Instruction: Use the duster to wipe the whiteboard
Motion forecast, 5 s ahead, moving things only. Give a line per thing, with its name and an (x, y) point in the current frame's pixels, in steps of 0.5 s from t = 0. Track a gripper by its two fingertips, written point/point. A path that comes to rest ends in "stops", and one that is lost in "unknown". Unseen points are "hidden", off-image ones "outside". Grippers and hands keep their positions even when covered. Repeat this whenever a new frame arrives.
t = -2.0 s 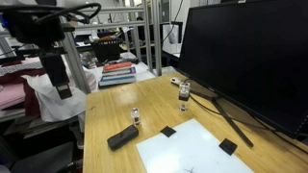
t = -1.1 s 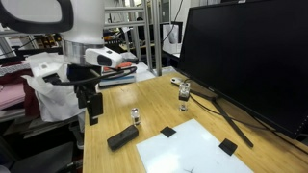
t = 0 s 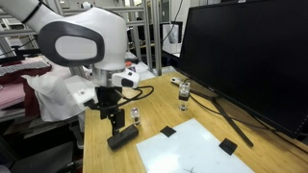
black duster: (123, 137) (123, 137) (123, 137) (123, 137) (123, 137) (122, 137) (122, 137) (126, 137) (134, 140) (147, 144) (162, 149)
gripper: (116, 133)/(104, 119) (127, 137)/(115, 123) (127, 139)/(116, 124) (125, 139)/(114, 125) (127, 142)/(116, 129) (131, 141)/(120, 129) (130, 137)/(125, 130) (133, 137)/(127, 130) (143, 139)/(137, 131) (159, 144)/(153, 135) (171, 154)/(165, 143)

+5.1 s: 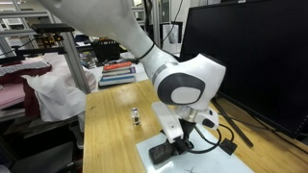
black duster: (166, 150) (175, 156) (176, 158) (181, 171) (183, 171) (182, 171) (178, 171) (171, 171) (163, 171) (154, 169) (145, 163)
gripper: (174, 154)/(168, 143) (183, 160)/(177, 148) (184, 163)/(178, 150) outside/(184, 163) outside/(186, 168) outside/(185, 169) outside outside outside outside/(158, 162) (150, 170)/(149, 155)

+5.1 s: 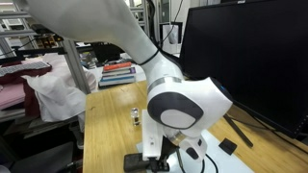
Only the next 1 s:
black duster: (143, 162) (129, 153) (123, 150)
gripper: (149, 167)/(147, 153) (136, 155)/(132, 144) (130, 152)/(126, 142)

